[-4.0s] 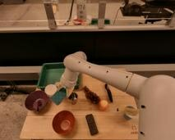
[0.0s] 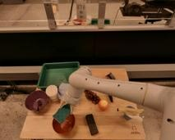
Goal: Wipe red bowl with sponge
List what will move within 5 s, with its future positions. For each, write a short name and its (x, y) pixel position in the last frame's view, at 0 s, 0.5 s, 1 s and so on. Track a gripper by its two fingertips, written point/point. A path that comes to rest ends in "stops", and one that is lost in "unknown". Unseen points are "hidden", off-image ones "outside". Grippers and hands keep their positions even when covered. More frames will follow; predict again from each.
teal sponge: (62, 114) (63, 114) (64, 114) (63, 116) (62, 119) (62, 120) (62, 119) (59, 121) (56, 123) (59, 125) (63, 124)
robot's right gripper: (68, 109)/(66, 108) (70, 109)/(68, 108) (71, 109)/(69, 107) (70, 110)/(68, 109) (68, 112)/(67, 111) (69, 113)/(67, 112) (68, 112)/(67, 111) (63, 112)/(61, 111) (62, 115)/(59, 114) (65, 118)/(63, 117) (70, 117)/(68, 116)

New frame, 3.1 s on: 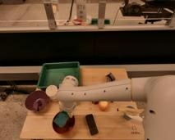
teal sponge: (62, 119) (58, 121) (56, 124) (60, 125) (63, 123) (62, 120) (58, 118) (54, 122) (54, 125) (59, 127) (63, 124)
robot's right gripper: (68, 112)/(66, 111) (62, 113)/(60, 112) (62, 115)/(60, 115) (66, 118)/(64, 117) (71, 116)/(69, 115) (68, 111)/(66, 110) (63, 110)/(61, 109) (59, 112)/(57, 112) (60, 117)/(58, 116) (65, 119)/(63, 118) (70, 117)/(68, 116)

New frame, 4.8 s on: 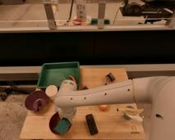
teal sponge: (63, 126) (63, 120) (58, 119) (54, 120) (53, 123) (57, 126) (62, 126) (62, 121) (59, 118) (54, 119) (53, 121)
robot's right gripper: (69, 118)/(67, 117) (69, 113)/(67, 112) (65, 110)/(63, 109) (59, 112)/(57, 111) (57, 116)/(55, 116) (60, 121)/(58, 120) (68, 118)/(66, 118) (70, 112)/(68, 112) (65, 110)/(63, 110) (58, 110)/(56, 110) (57, 116)/(54, 116)

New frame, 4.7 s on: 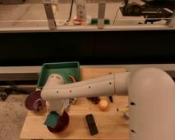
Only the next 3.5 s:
teal sponge: (52, 120) (53, 122) (54, 124) (54, 127) stops
robot's right gripper: (57, 112)/(55, 111) (58, 118)/(55, 118) (59, 119)/(57, 119) stops

